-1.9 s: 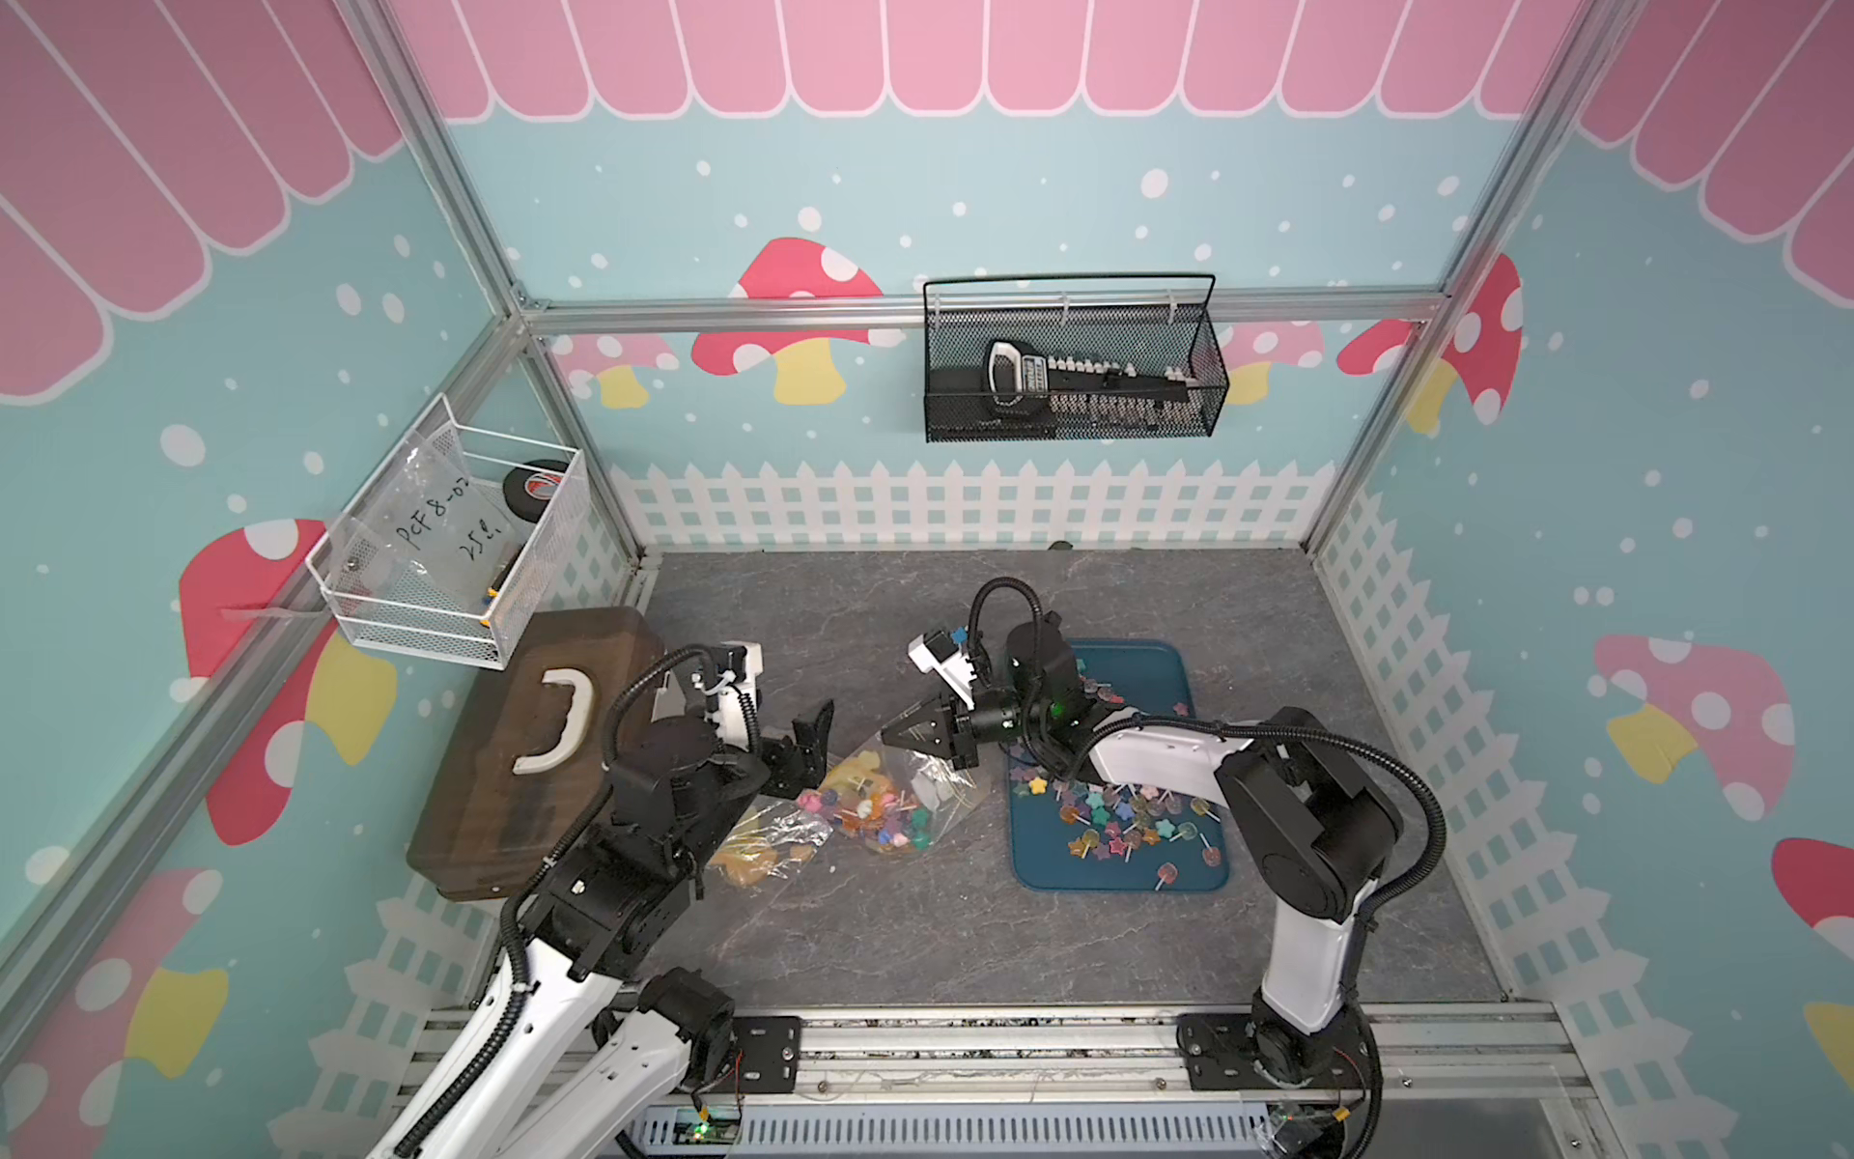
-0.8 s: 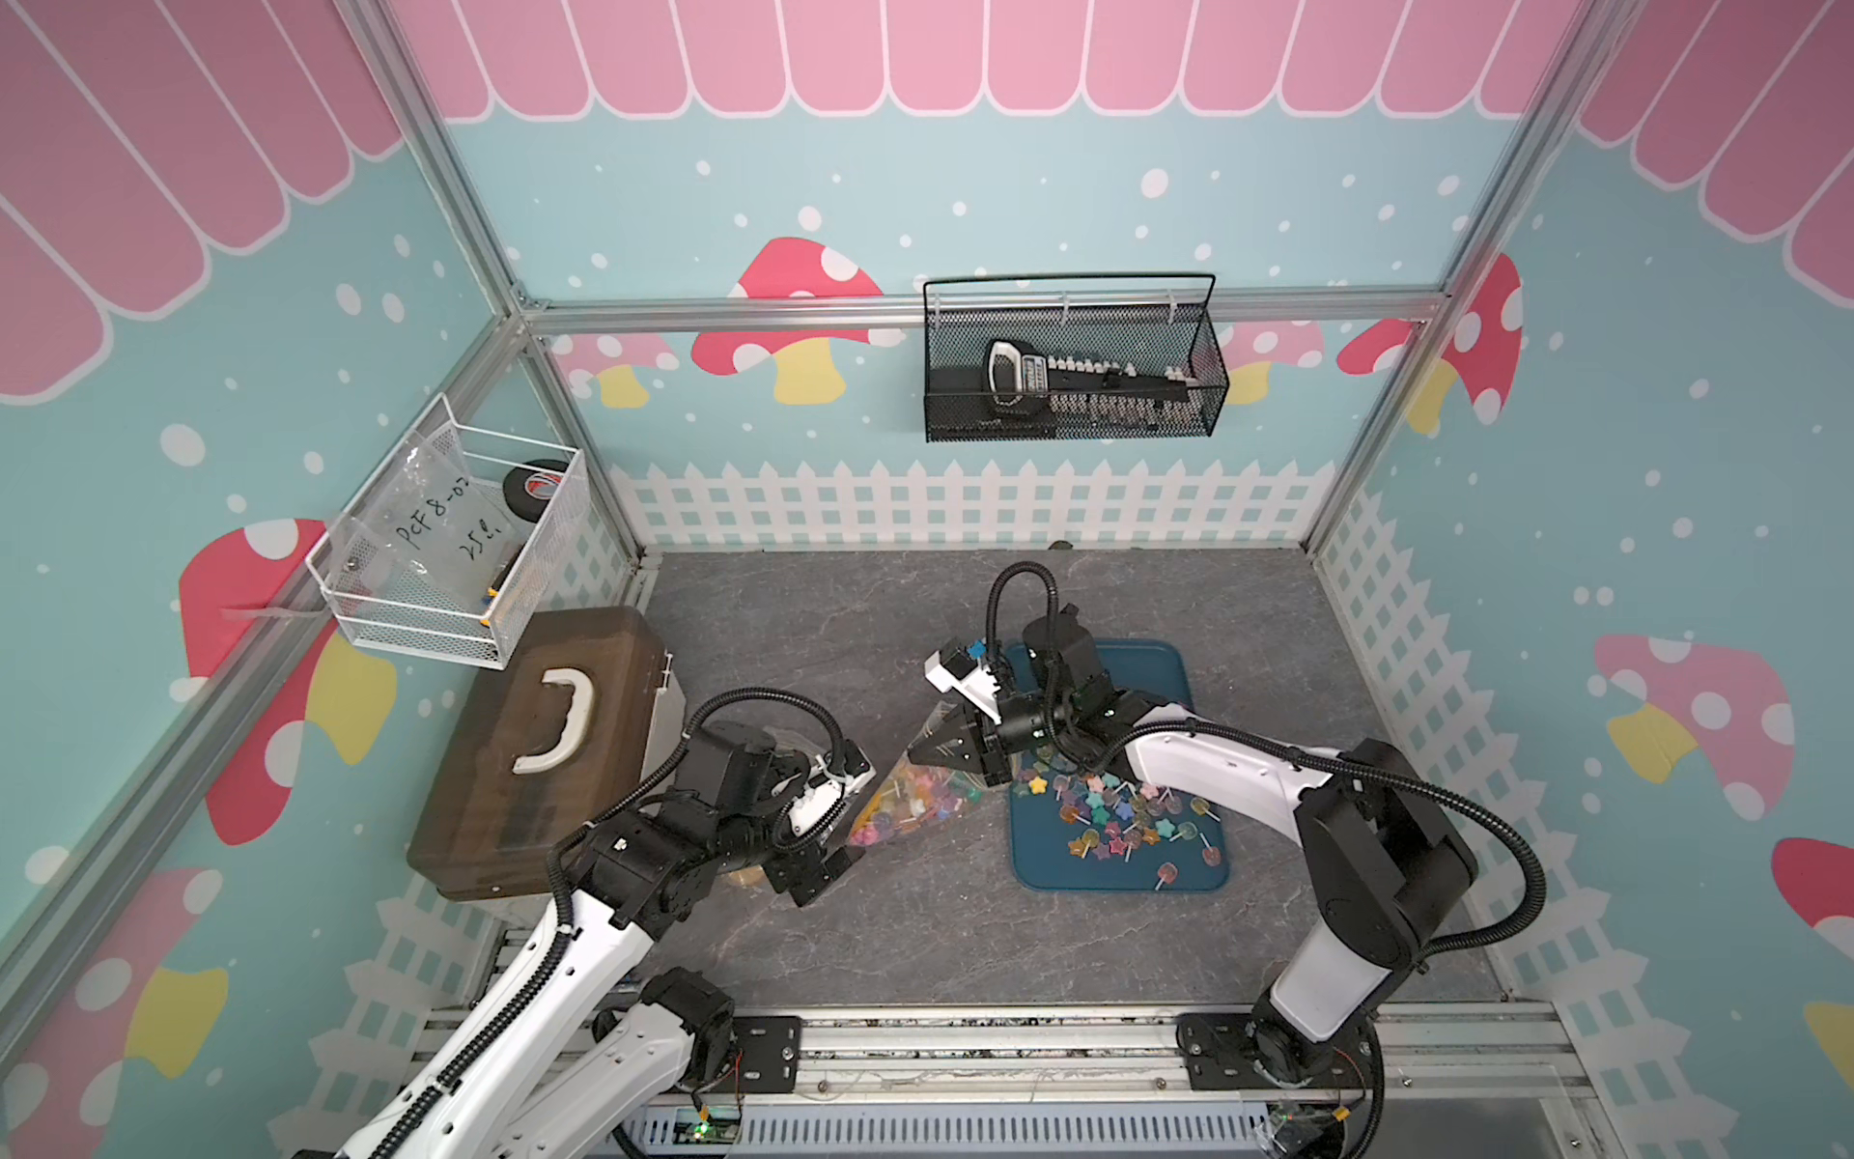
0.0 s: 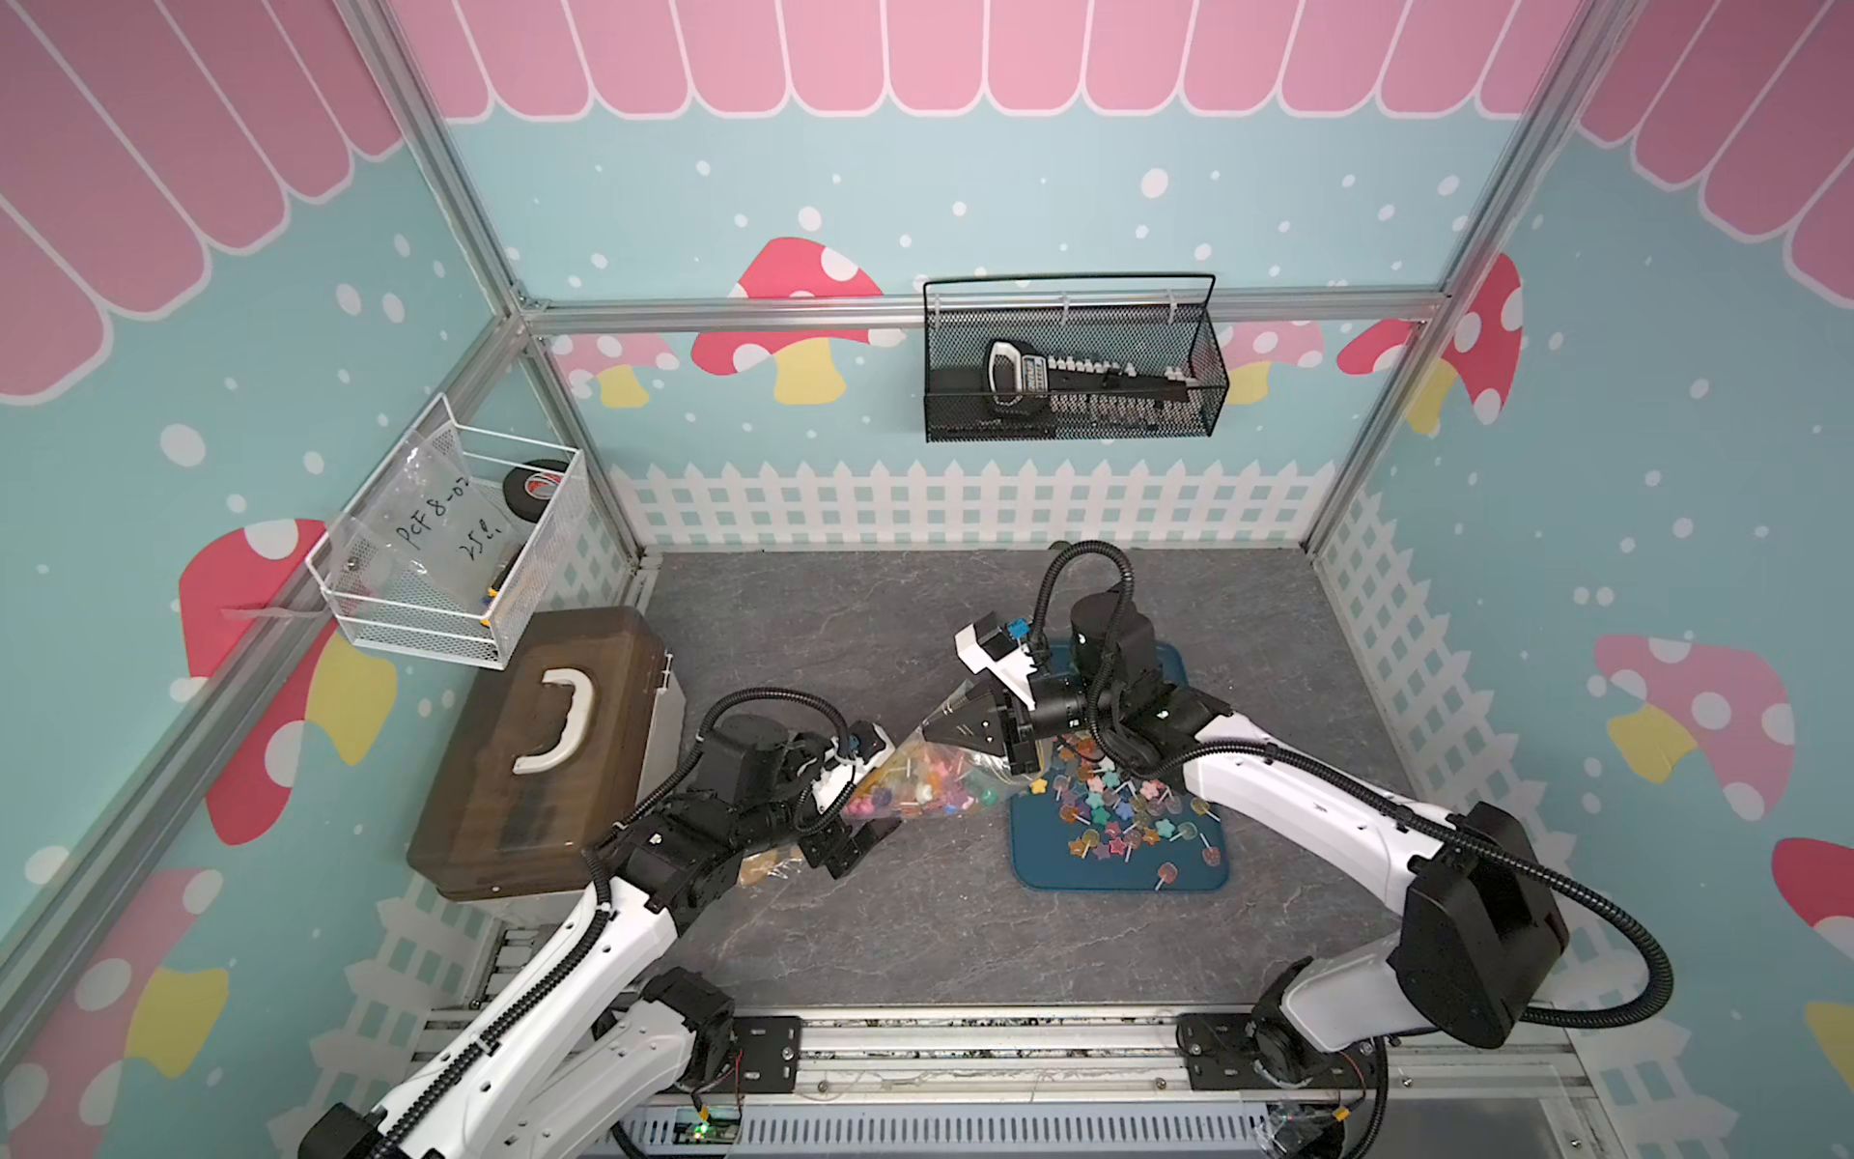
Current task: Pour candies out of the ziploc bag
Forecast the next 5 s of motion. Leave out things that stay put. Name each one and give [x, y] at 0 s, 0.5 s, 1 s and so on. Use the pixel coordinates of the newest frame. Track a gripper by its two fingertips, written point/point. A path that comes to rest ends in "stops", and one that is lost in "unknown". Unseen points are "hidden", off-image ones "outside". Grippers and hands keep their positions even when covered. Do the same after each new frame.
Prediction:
clear ziploc bag: [930, 768] [933, 768] [926, 771] [911, 779] [895, 792] stops
colorful candies: [924, 785] [930, 782] [921, 790] [903, 801] [886, 814] [896, 815] stops
robot's left gripper: [855, 759]/[896, 824] [878, 773]/[896, 805] [885, 790]/[889, 796] [867, 797]/[871, 802] [867, 800]/[871, 804] [862, 776]/[897, 811] [837, 772]/[877, 816] [834, 810]/[866, 850] [854, 819]/[855, 821] [874, 796]/[875, 798] [850, 773]/[883, 816]
robot's right gripper: [924, 734]/[924, 733] [925, 734]/[924, 733] [921, 730]/[921, 729] [899, 725]/[899, 724] [884, 737]/[884, 736] [904, 728]/[904, 727] stops

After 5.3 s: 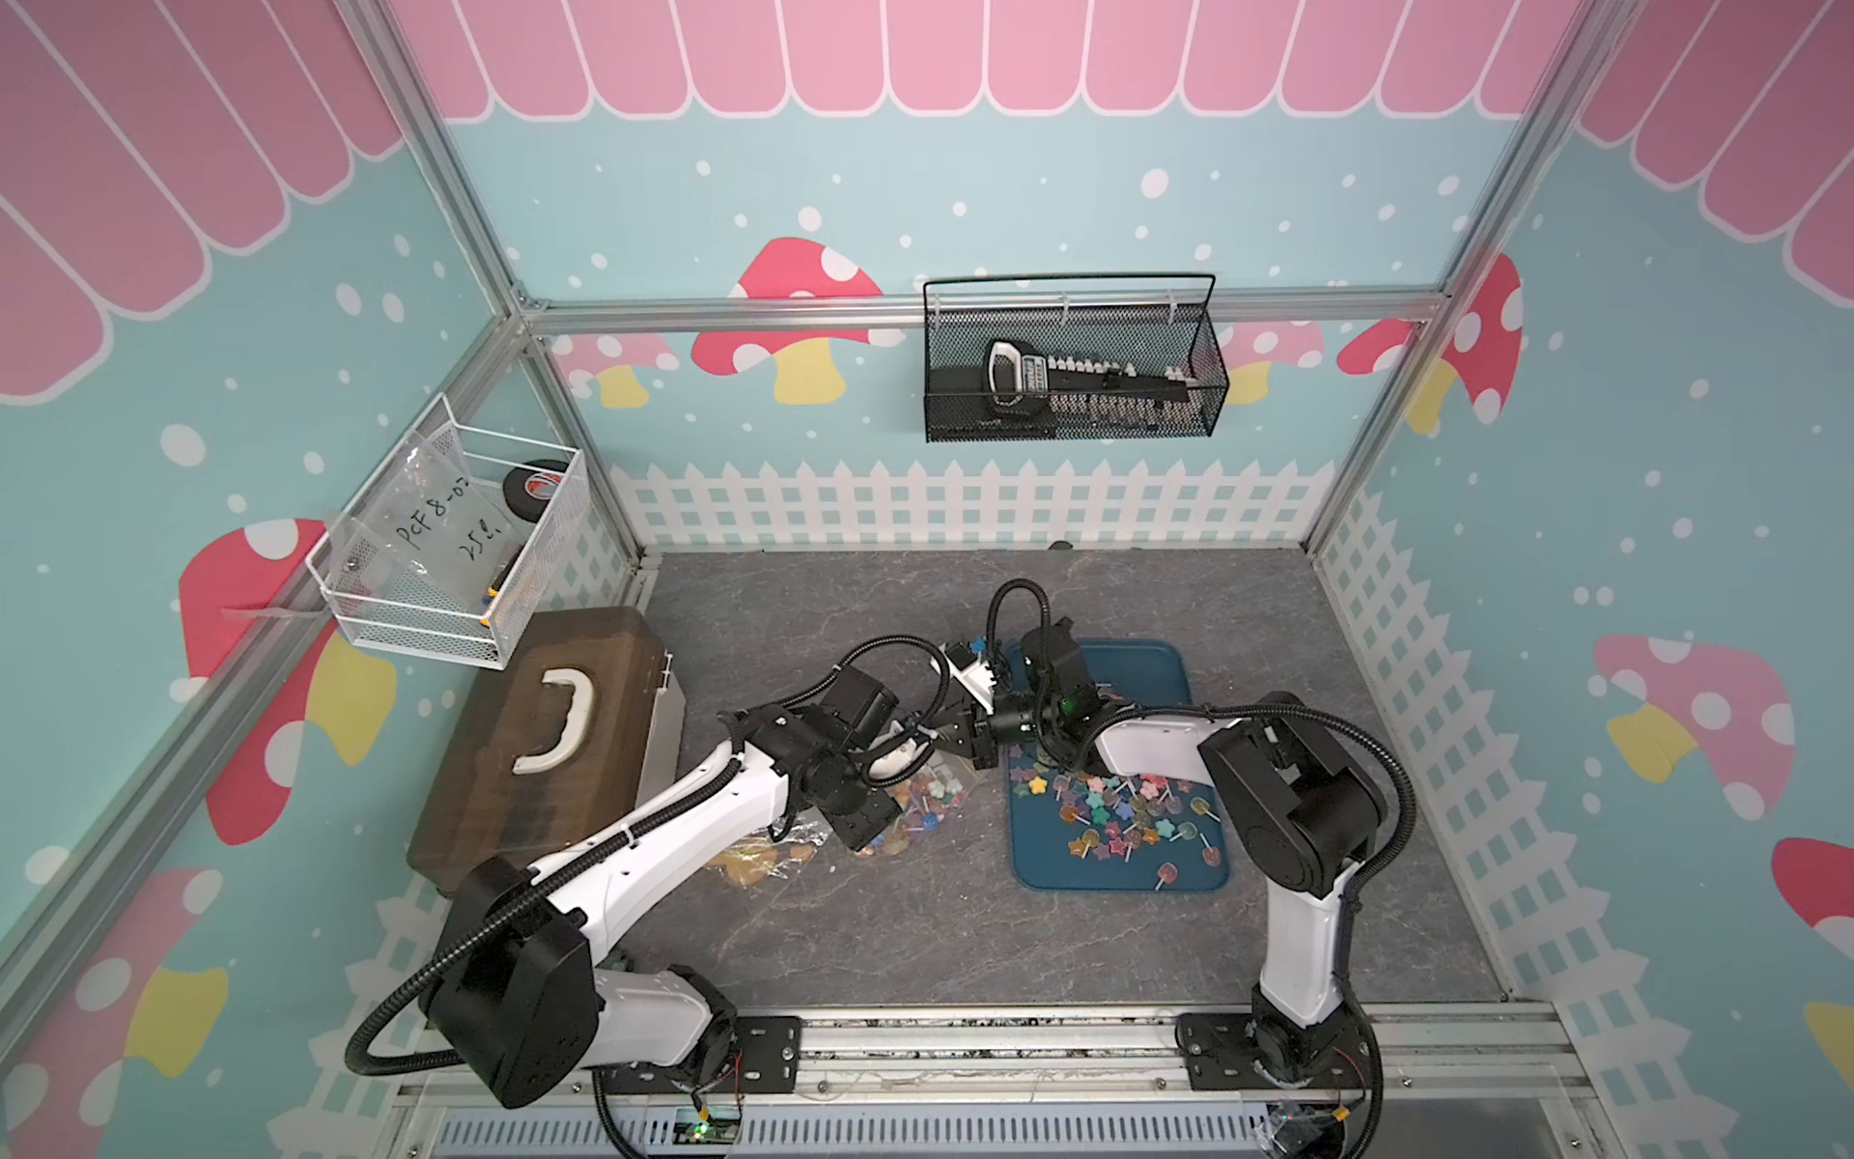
clear ziploc bag: [907, 794] [907, 794] [907, 794] [919, 783] [954, 761] [992, 750] [1016, 743] [1031, 735] stops
colorful candies: [904, 808] [904, 808] [904, 808] [917, 796] [958, 776] [1005, 768] [1039, 764] [1058, 758] stops
robot's left gripper: [854, 785]/[884, 825] [865, 804]/[885, 829] [874, 817]/[875, 818] [877, 794]/[878, 794] [906, 760]/[907, 761] [958, 744]/[958, 745] [998, 725]/[999, 726] [1007, 705]/[1008, 706] [1012, 692]/[1013, 693] stops
robot's right gripper: [912, 736]/[912, 735] [912, 735]/[912, 734] [913, 734]/[914, 733] [920, 727]/[920, 727] [964, 709]/[964, 708] [1017, 695]/[1017, 694] [1053, 688]/[1054, 688] [1070, 672]/[1071, 672] stops

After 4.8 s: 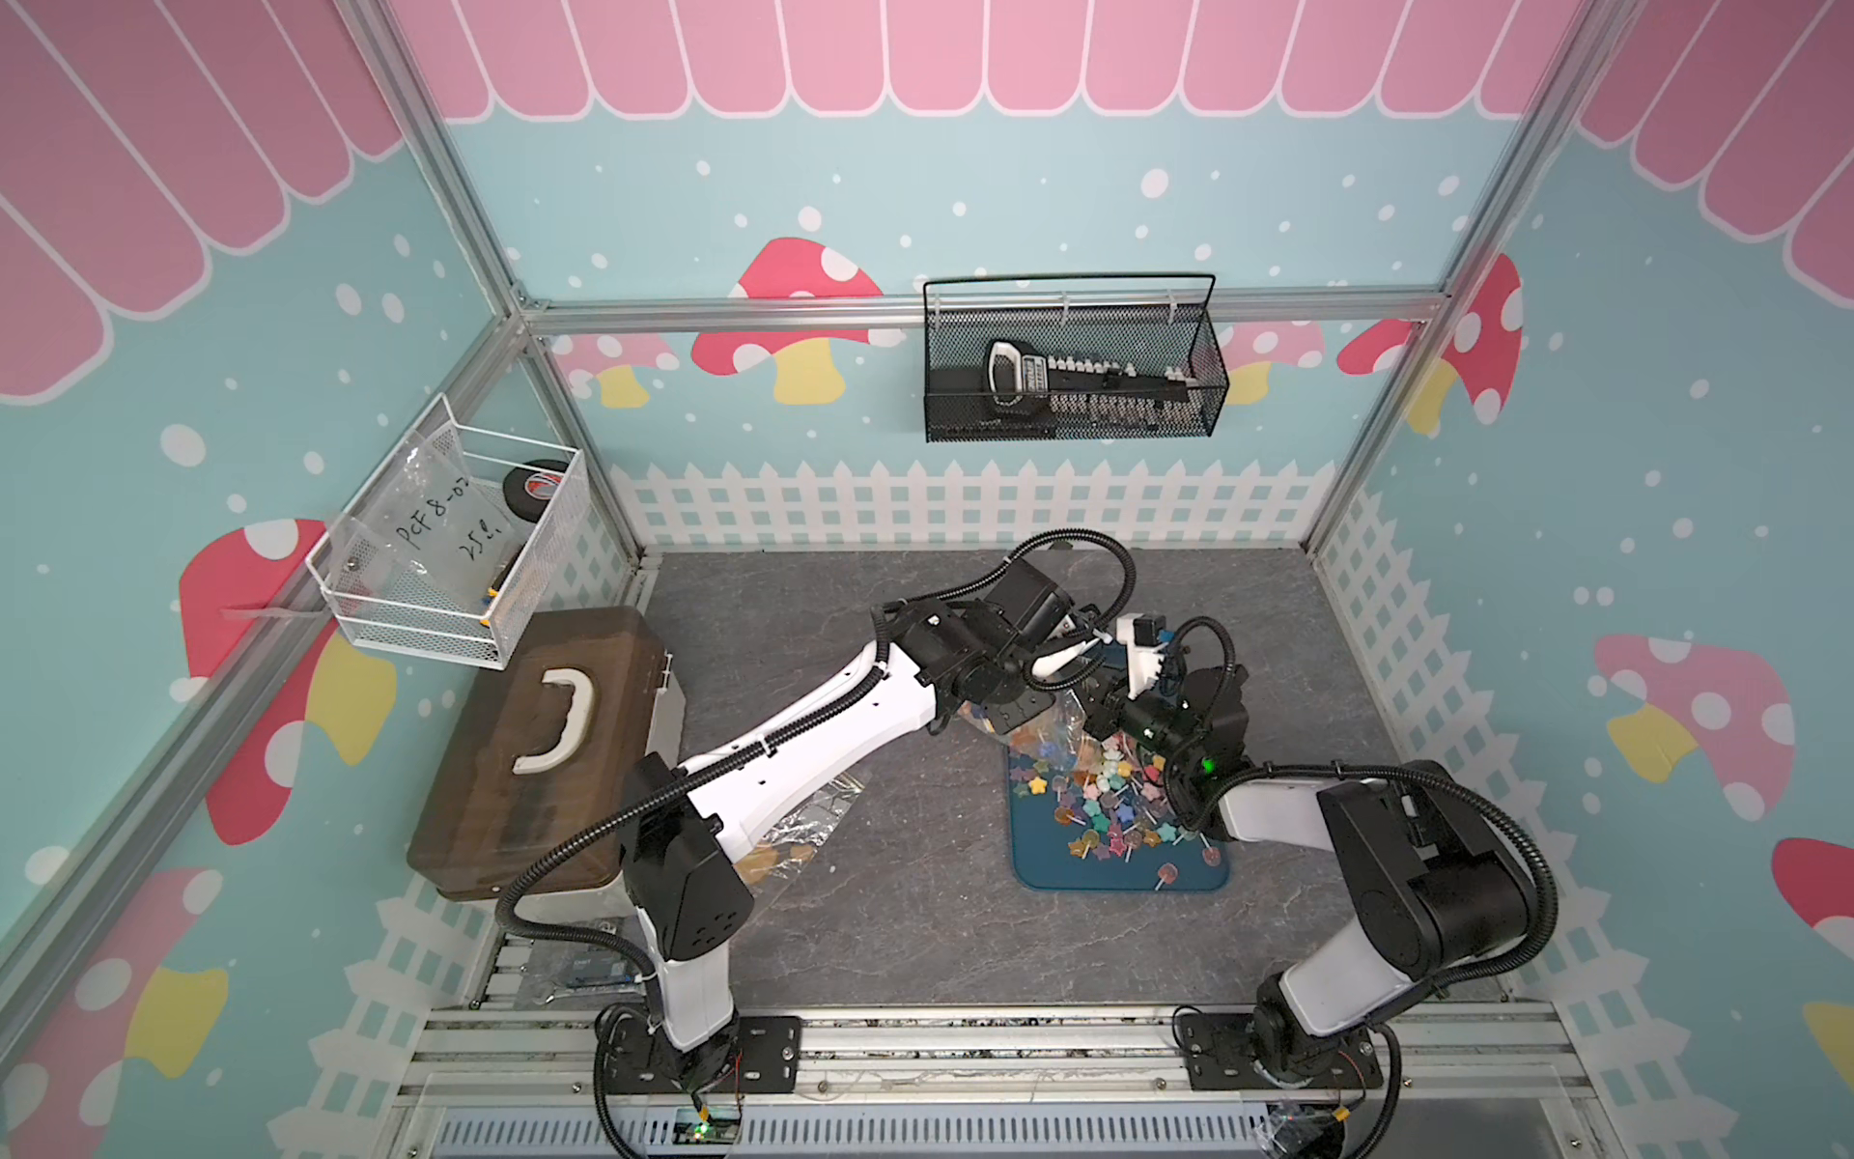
clear ziploc bag: [1043, 730] [1047, 732] [1052, 733] [1056, 732] [1059, 731] [1060, 730] [1055, 711] [1005, 690] [938, 706] [912, 736] [908, 749]
robot's left gripper: [1022, 682]/[1023, 683] [1022, 685]/[1022, 686] [1022, 686]/[1023, 687] [1029, 680]/[1030, 682] [1034, 677]/[1034, 678] [1038, 673]/[1039, 674] [1010, 679]/[1011, 680] [937, 713]/[938, 713] [887, 751]/[888, 751] [871, 773]/[887, 770] [794, 773]/[862, 752]
robot's right gripper: [1063, 665]/[1064, 665] [1064, 664]/[1064, 663] [1064, 661]/[1065, 661] [1063, 659]/[1064, 659] [1064, 657]/[1064, 656] [1063, 655]/[1064, 654] [1073, 650]/[1074, 650] [1015, 627]/[1015, 627] [969, 620]/[973, 619] [973, 620]/[984, 618] [1036, 608]/[1052, 605]

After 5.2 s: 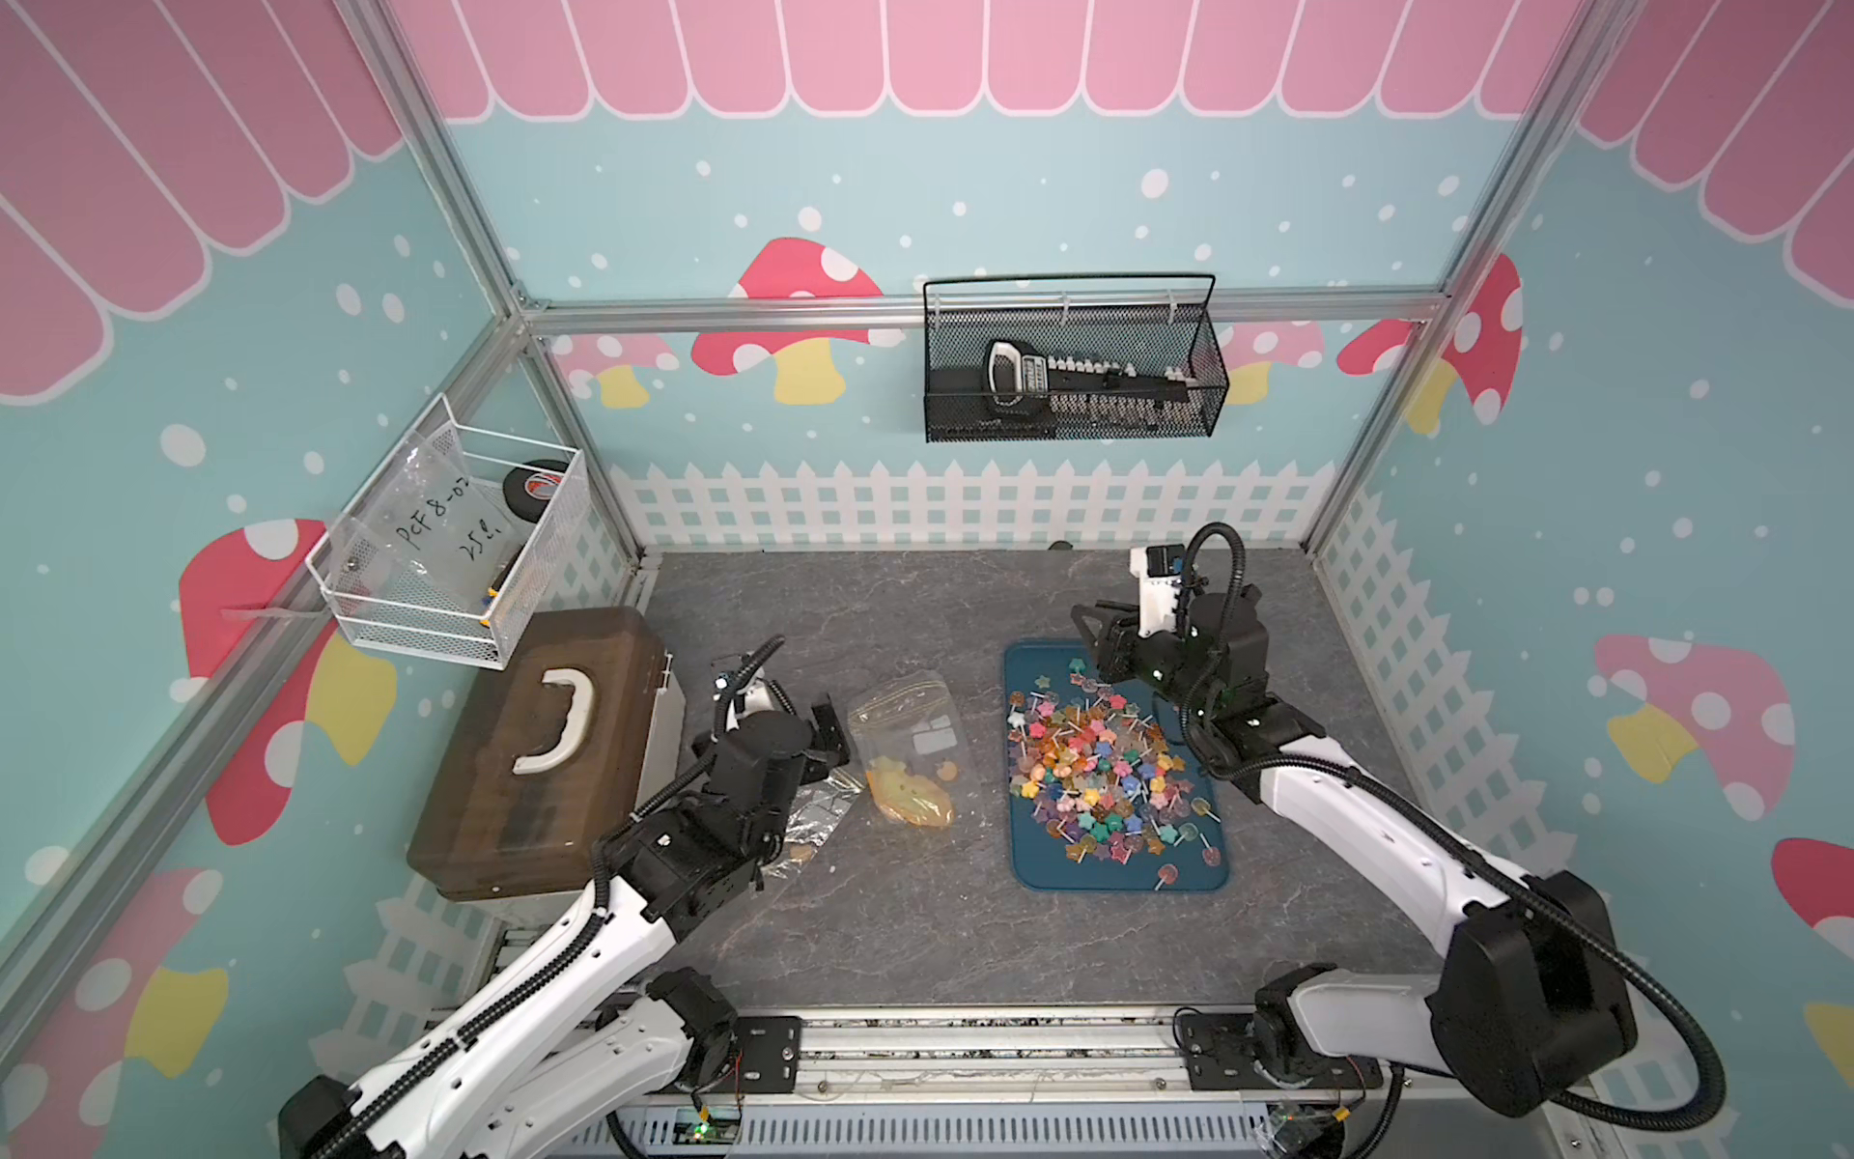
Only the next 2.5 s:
robot's left gripper: [748, 720]/[829, 700] [678, 691]/[754, 671] [712, 701]/[783, 689] [714, 698]/[783, 690] stops
robot's right gripper: [1073, 610]/[1092, 607] [1210, 668]/[1244, 669] [1265, 714]/[1298, 721] [1222, 709]/[1259, 712] [1192, 698]/[1263, 697] [1191, 699]/[1262, 698]

